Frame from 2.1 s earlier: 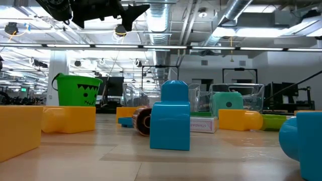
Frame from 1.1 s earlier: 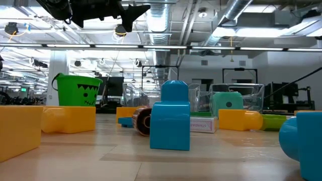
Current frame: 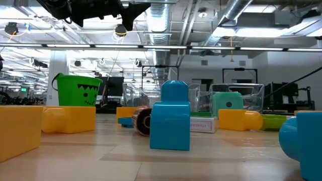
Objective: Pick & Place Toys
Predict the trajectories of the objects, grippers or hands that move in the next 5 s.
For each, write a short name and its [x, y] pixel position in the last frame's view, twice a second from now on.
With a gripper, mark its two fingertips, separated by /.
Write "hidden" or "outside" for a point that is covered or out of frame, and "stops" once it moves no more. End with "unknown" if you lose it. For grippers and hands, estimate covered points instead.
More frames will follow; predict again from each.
robot's right gripper: outside outside outside [292, 40]/[307, 47] [289, 84]/[307, 87] [296, 109]/[317, 111] [300, 113]/outside [302, 115]/outside [306, 120]/outside [308, 121]/outside [303, 119]/[319, 119]

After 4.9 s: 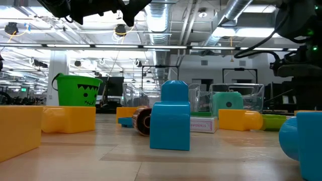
pink playing card box: hidden hidden hidden hidden hidden hidden [289, 112] [288, 83] [304, 58] hidden hidden
robot's right gripper: [306, 120]/outside [302, 119]/[317, 119] [300, 112]/[315, 114] [299, 112]/[319, 114] [302, 123]/outside [305, 130]/outside [298, 124]/[313, 123] [280, 81]/[295, 88] [301, 50]/[318, 66] outside outside

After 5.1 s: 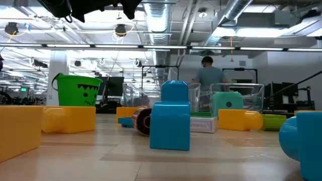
robot's left gripper: outside outside outside outside outside outside [151, 1]/outside outside [164, 31]/[160, 4] [180, 77]/[171, 58] [199, 95]/[189, 87]
robot's right gripper: outside outside outside outside outside outside [319, 44]/outside [270, 38]/[288, 42] [269, 32]/[285, 38] [266, 31]/[281, 37] [264, 29]/[279, 37]

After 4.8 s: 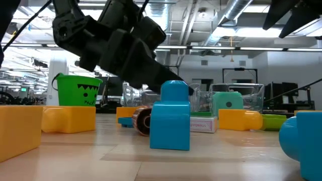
pink playing card box: [198, 124] [198, 124] [198, 124] [198, 123] [194, 83] [192, 47] [192, 38] [193, 36] [193, 24] [194, 22] [214, 41]
brown cylindrical block: [145, 121] [145, 121] [129, 123] [112, 124] [110, 124] [116, 124] [129, 123] [137, 122] [133, 123] stops
robot's left gripper: [193, 91]/[181, 81] [193, 109]/[182, 109] [185, 120]/[172, 125] [182, 123]/[173, 126] [186, 101]/[182, 100] [188, 57]/[182, 35] [188, 55]/[183, 31] [189, 52]/[184, 26] [191, 37]/[182, 6] [191, 38]/[183, 7] [191, 44]/[187, 18]
robot's right gripper: [265, 30]/[280, 37] [265, 29]/[280, 37] [265, 28]/[278, 37] [265, 28]/[278, 37] [264, 28]/[275, 36] [240, 28]/[248, 30] [219, 10]/[217, 14] [209, 17]/[203, 17] [204, 22]/[199, 20] [201, 21]/[200, 21] [209, 32]/[208, 32]

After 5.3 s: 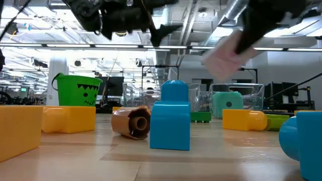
pink playing card box: [229, 55] [302, 54] hidden hidden hidden hidden hidden hidden hidden hidden hidden
robot's left gripper: [182, 23]/outside outside outside outside outside outside outside outside outside outside outside
robot's right gripper: [240, 54]/[239, 54] outside/[321, 46] outside outside outside outside outside outside outside [294, 3]/[290, 12] outside/[269, 8]

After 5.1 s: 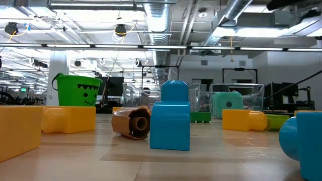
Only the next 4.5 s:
blue single-stud block: [171, 117] [171, 117] [171, 117] [171, 117] [169, 117] [164, 116] [161, 80] [162, 69] [168, 75] [173, 82]
brown cylindrical block: [131, 123] [131, 123] [131, 123] [131, 123] [131, 123] [131, 123] [117, 124] [102, 125] [110, 124] [123, 123]
robot's right gripper: outside/[266, 8] [235, 24]/[228, 34] [186, 65]/[185, 69] [157, 90]/[165, 89] [164, 104]/[168, 102] [162, 99]/[165, 99] [152, 63]/[156, 66] [158, 60]/[163, 61] [160, 69]/[165, 71] [169, 78]/[174, 79]

